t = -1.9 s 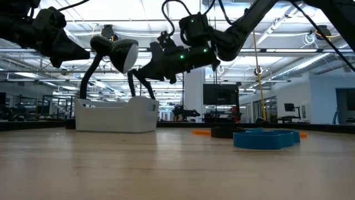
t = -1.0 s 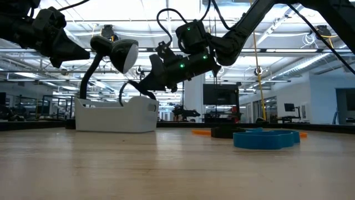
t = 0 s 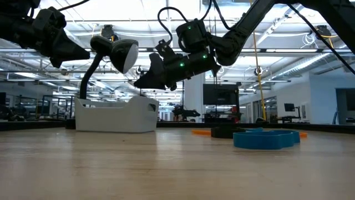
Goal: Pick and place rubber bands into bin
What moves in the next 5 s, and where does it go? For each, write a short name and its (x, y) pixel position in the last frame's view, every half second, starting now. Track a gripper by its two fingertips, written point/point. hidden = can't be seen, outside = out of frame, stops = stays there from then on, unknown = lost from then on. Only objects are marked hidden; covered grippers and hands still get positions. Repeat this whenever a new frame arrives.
robot's right gripper: (141, 83)/(143, 84) (140, 72)/(144, 74) (164, 53)/(164, 54) (223, 42)/(223, 42) (245, 79)/(247, 78) (251, 104)/(253, 103) (252, 111)/(253, 110) (252, 124)/(254, 122) (255, 127)/(256, 127) (253, 128)/(253, 128) (252, 130)/(252, 130)

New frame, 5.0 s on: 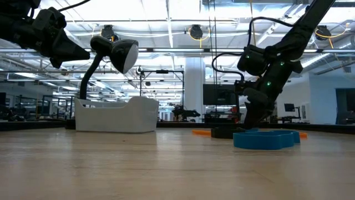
thin blue rubber band: (248, 131) (247, 131) (246, 131) (245, 131) (244, 131) (244, 131) (245, 132) (245, 132) (246, 132) (246, 132) (237, 93)
robot's right gripper: (252, 130)/(252, 130) (246, 127)/(246, 127) (241, 124)/(241, 124) (239, 123)/(240, 123) (236, 121)/(237, 122) (237, 121)/(237, 121) (236, 121)/(236, 120) (237, 122)/(237, 121) (245, 128)/(244, 126) (241, 126)/(241, 125) (233, 114)/(233, 114)

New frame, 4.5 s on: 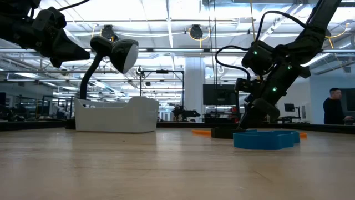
thin blue rubber band: (246, 132) (237, 93) (228, 54) (214, 28) (184, 51) (153, 75) (144, 91) hidden hidden (141, 97) hidden
robot's right gripper: (241, 126)/(241, 125) (233, 114)/(233, 114) (221, 43)/(221, 43) (212, 10)/(212, 10) (173, 12)/(173, 12) (151, 64)/(151, 64) (149, 86)/(149, 86) (149, 92)/(149, 92) (147, 93)/(147, 93) (144, 96)/(144, 96) (142, 98)/(142, 98)

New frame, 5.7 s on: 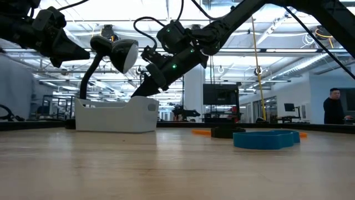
black rubber band: (228, 133) (228, 133) (228, 133) (228, 133) (228, 133) (228, 133) (228, 133) (229, 129) (218, 75) (206, 59) (196, 46)
robot's left gripper: (90, 58)/(90, 56) (90, 58)/(90, 56) (90, 58)/(90, 56) (90, 58)/(90, 56) (90, 58)/(90, 56) (90, 58)/(90, 56) (90, 58)/(90, 56) (91, 55)/(91, 53) (92, 54)/(92, 52) (93, 46)/(93, 43) (114, 29)/(112, 25)
robot's right gripper: (139, 95)/(140, 95) (151, 77)/(151, 77) (206, 33)/(204, 36) (221, 66)/(219, 66) (230, 110)/(228, 108) (232, 122)/(231, 121) (233, 123)/(233, 123) (225, 110)/(225, 110) (222, 36)/(222, 36) (218, 25)/(218, 25) (199, 19)/(199, 19)

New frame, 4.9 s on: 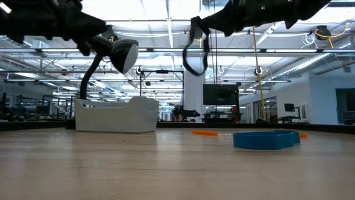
black rubber band: (196, 47) (192, 45) (202, 47) (209, 45) (210, 42) (203, 48) (197, 53) (191, 58) (184, 51) (151, 42) (128, 63)
robot's left gripper: (107, 28)/(105, 25) (145, 39)/(140, 32) (184, 45)/(181, 33) (189, 30)/(185, 19) (189, 23)/(186, 11) (189, 26)/(187, 14) (188, 25)/(188, 24) (188, 26)/(187, 26) (187, 26)/(187, 26) (147, 10)/(147, 10) (130, 51)/(130, 51)
robot's right gripper: (201, 20)/(201, 20) (194, 21)/(194, 21) (195, 20)/(195, 20) (195, 20)/(195, 20) (194, 19)/(194, 19) (187, 29)/(187, 29) (188, 28)/(188, 28) (188, 27)/(187, 28) (209, 41)/(208, 42) (218, 47)/(216, 49) (216, 45)/(215, 47)

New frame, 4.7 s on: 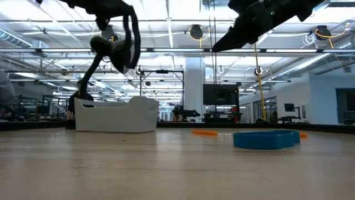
black rubber band: (131, 38) (127, 80) (124, 106) hidden hidden hidden hidden hidden hidden hidden hidden
robot's left gripper: (134, 12)/(134, 11) (132, 72)/(132, 72) (129, 107)/(129, 107) (132, 107)/(133, 107) (132, 107)/(133, 107) (130, 107)/(134, 108) (130, 93)/(134, 92) (133, 64)/(137, 59) (132, 60)/(137, 55) stops
robot's right gripper: (217, 45)/(215, 47) (216, 45)/(215, 47) (216, 45)/(215, 47) (216, 45)/(215, 47) (217, 46)/(215, 47) (217, 46)/(215, 47) (217, 46)/(215, 47) (211, 62)/(212, 62) (204, 105)/(206, 103) (204, 123)/(207, 121) (206, 131)/(208, 130)

